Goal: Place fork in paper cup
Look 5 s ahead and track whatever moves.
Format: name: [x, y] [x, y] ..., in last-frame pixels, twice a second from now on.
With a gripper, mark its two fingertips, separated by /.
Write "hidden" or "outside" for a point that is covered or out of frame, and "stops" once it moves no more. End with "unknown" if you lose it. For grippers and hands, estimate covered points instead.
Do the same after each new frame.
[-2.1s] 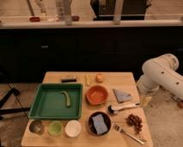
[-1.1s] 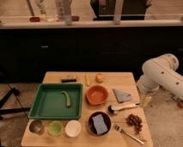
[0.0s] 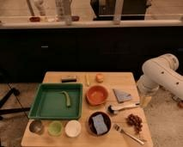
robot's right gripper: [141, 106]/[136, 86] [141, 106]/[136, 86] [138, 118]/[135, 96] [135, 125]/[134, 102] [134, 128]/[134, 105] [133, 125]/[133, 103] [131, 134]/[132, 111] [128, 140]/[128, 116] [127, 145]/[126, 121] outside/[126, 124] outside/[127, 125]

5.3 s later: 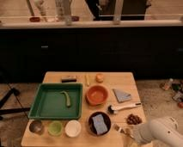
metal fork: [129, 134] [129, 134] [129, 134] [129, 134] [129, 135] [129, 137] [129, 136] [130, 134] [131, 131] [122, 129] [112, 128]
robot's right gripper: outside/[127, 125] outside/[125, 124] [125, 145]/[125, 124] [125, 145]/[125, 124] [125, 139]/[125, 131] [126, 136]/[126, 135] [126, 136]/[126, 135] [128, 133]/[128, 132] [129, 130]/[129, 128] [121, 129]/[121, 127] [109, 127]/[109, 126]

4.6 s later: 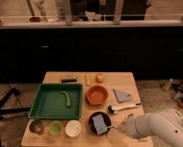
metal fork: [120, 129] [110, 128] [110, 128] [107, 126] [91, 125] [82, 124] [78, 124] [77, 124] [76, 124] [76, 127] [76, 127]
robot's right gripper: [119, 129]/[119, 127] [108, 127]/[108, 126] [109, 127]/[109, 126] [107, 127]/[106, 125] [90, 125]/[90, 123] [81, 123]/[81, 122] [77, 123]/[76, 122] [76, 123]/[76, 122] [76, 124]/[76, 122] [76, 127]/[75, 125] [75, 128]/[75, 126]

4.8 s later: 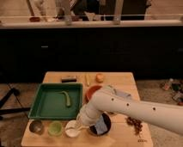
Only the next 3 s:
metal fork: [78, 128] [73, 126] [70, 125] [69, 125] [71, 126] stops
robot's right gripper: [76, 128]/[75, 126] [72, 126]/[72, 125] [69, 123]/[68, 122] [68, 124]/[68, 123] [70, 126]/[69, 125] [72, 127]/[72, 125] [72, 126]/[72, 125]

